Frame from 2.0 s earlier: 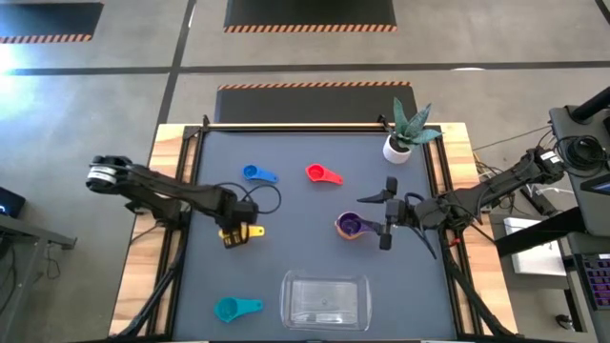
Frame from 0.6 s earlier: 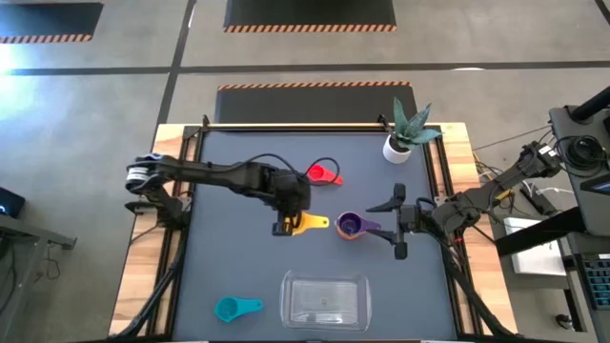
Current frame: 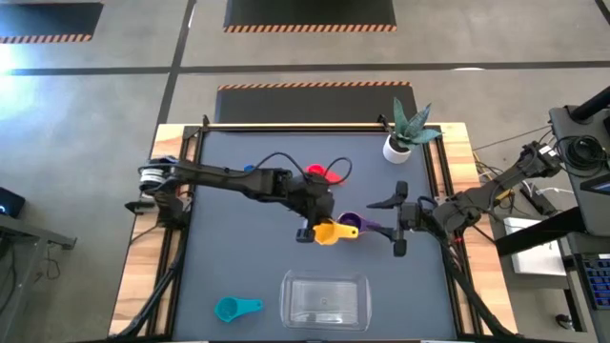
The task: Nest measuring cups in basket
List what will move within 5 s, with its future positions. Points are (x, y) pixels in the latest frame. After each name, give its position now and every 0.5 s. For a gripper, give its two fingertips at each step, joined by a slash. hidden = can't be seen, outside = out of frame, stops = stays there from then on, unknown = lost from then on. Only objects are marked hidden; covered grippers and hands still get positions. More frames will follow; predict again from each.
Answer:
yellow measuring cup: (334, 232) (357, 233) (359, 227) stops
robot's left gripper: (333, 223)/(333, 223) (357, 219)/(357, 219) (356, 217)/(356, 217) (352, 218)/(352, 218) (351, 216)/(351, 216) (347, 214)/(346, 218) (349, 210)/(347, 220) (347, 203)/(345, 212) (326, 179)/(325, 186) (309, 167)/(310, 174) (277, 169)/(278, 177)
robot's right gripper: (366, 225)/(367, 208) (373, 219)/(374, 202) (374, 223)/(375, 206) (379, 201)/(383, 183) (380, 194)/(386, 177) (380, 196)/(385, 179) (379, 197)/(384, 180) (379, 198)/(384, 181) (380, 198)/(385, 181) (378, 196)/(384, 179) (374, 194)/(380, 178)

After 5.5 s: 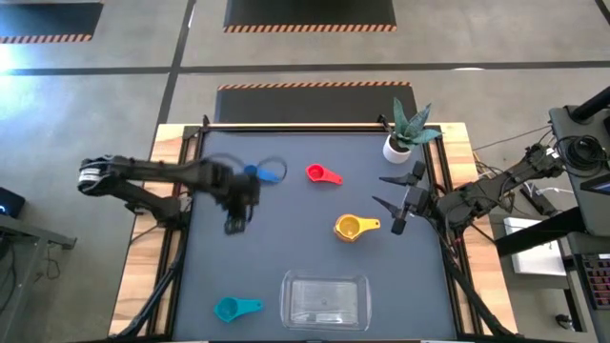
teal measuring cup: (236, 308) (236, 308) (236, 308) (238, 308) (239, 304) (241, 298) (247, 291) (256, 281) (269, 270) (285, 257) (304, 243)
robot's left gripper: (245, 213)/(245, 221) (230, 260)/(230, 275) (229, 287)/(230, 303) (229, 291)/(229, 306) (229, 297)/(229, 297) (231, 290)/(231, 291) (238, 283)/(238, 283) (246, 273)/(246, 273) (264, 258)/(264, 258) (278, 245)/(278, 245) (299, 232)/(299, 232)
robot's right gripper: (373, 196)/(378, 180) (371, 197)/(377, 181) (363, 205)/(368, 189) (363, 205)/(368, 189) (363, 205)/(368, 189) (363, 205)/(368, 189) (359, 209)/(364, 193) (358, 209)/(363, 194) (358, 211)/(363, 195) (358, 214)/(362, 198) (363, 226)/(364, 209)

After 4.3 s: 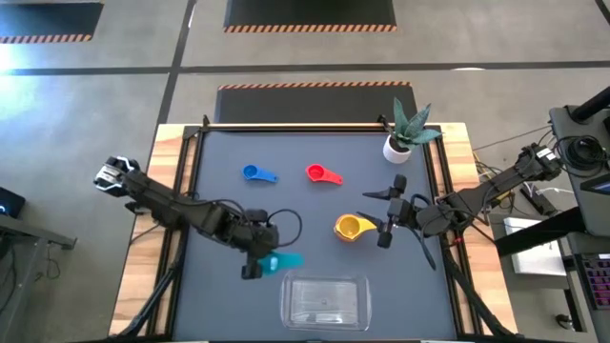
teal measuring cup: (278, 263) (295, 248) (317, 235) (342, 229) (353, 226) stops
robot's left gripper: (272, 252)/(272, 252) (291, 238)/(291, 238) (312, 226)/(312, 226) (340, 221)/(340, 221) (349, 215)/(349, 215) (345, 212)/(345, 220) (323, 186)/(323, 195) (308, 172)/(308, 181) (312, 173)/(311, 181) (307, 179)/(306, 187) (311, 183)/(311, 183)
robot's right gripper: (358, 211)/(363, 195) (358, 223)/(360, 207) (367, 226)/(368, 209) (370, 225)/(371, 207) (374, 225)/(375, 207) (374, 225)/(375, 208) (376, 229)/(377, 211) (375, 223)/(378, 206) stops

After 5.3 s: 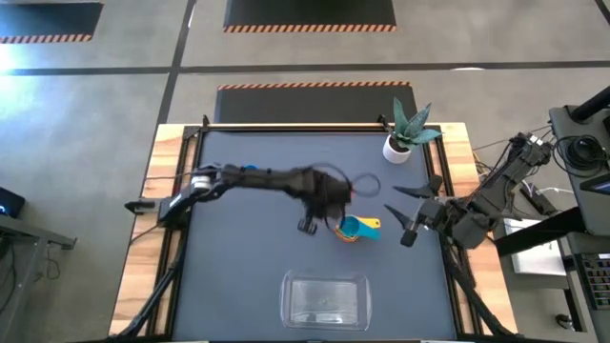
red measuring cup: (336, 191) (359, 212) (366, 224) (358, 220) stops
blue measuring cup: (259, 174) (259, 174) (259, 174) (259, 174) (259, 174) (259, 174) (259, 174) (259, 174) (260, 175) (265, 175) (285, 176)
robot's left gripper: (322, 210)/(322, 210) (343, 228)/(343, 228) (349, 234)/(348, 235) (352, 226)/(349, 231) (323, 206)/(320, 213) (296, 186)/(295, 194) (259, 178)/(260, 185) (246, 181)/(248, 187) (251, 174)/(254, 184) (254, 174)/(254, 175) (277, 181)/(277, 181)
robot's right gripper: (385, 204)/(393, 189) (407, 207)/(415, 191) (407, 207)/(416, 191) (407, 207)/(415, 191) (406, 209)/(414, 193) (405, 211)/(413, 195) (400, 207)/(409, 192) (399, 207)/(408, 192) (399, 207)/(408, 192) (398, 209)/(407, 194) (378, 210)/(386, 195)

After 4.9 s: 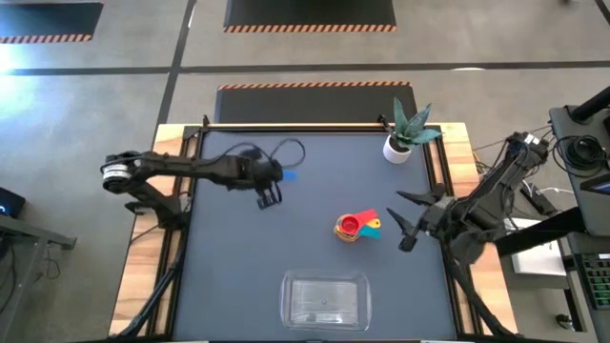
blue measuring cup: (279, 173) (306, 185) (323, 190) (328, 193) (329, 194) (330, 196) (331, 199) (335, 191) stops
robot's left gripper: (270, 177)/(270, 177) (295, 190)/(295, 190) (307, 195)/(307, 195) (311, 201)/(311, 201) (311, 202)/(311, 202) (312, 202)/(312, 202) (309, 199)/(311, 207) (306, 201)/(308, 208) (303, 207)/(304, 215) (290, 205)/(290, 213) (288, 205)/(288, 213)
robot's right gripper: (388, 207)/(397, 193) (351, 199)/(358, 184) (328, 204)/(331, 188) (318, 199)/(325, 179) (317, 200)/(320, 190) (319, 201)/(321, 194) (325, 197)/(325, 196) (340, 196)/(340, 196) (351, 188)/(351, 180) (355, 187)/(354, 176) (352, 178)/(348, 168)

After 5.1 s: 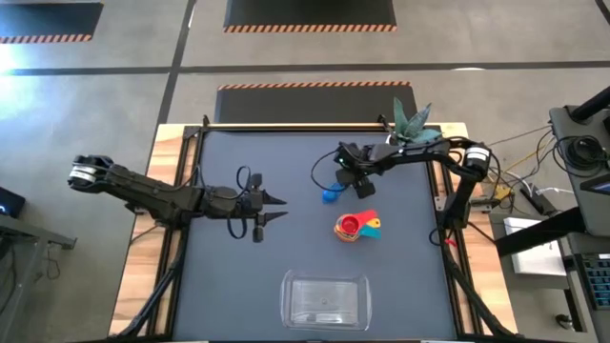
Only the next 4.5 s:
blue measuring cup: (335, 191) (333, 189) (331, 186) (328, 180) (324, 176) (323, 183) (321, 191) stops
robot's right gripper: (352, 179)/(348, 169) (349, 181)/(344, 172) (346, 183)/(342, 175) (345, 180)/(345, 180) (335, 175)/(335, 175) (333, 184)/(333, 184) (337, 187)/(337, 187) stops

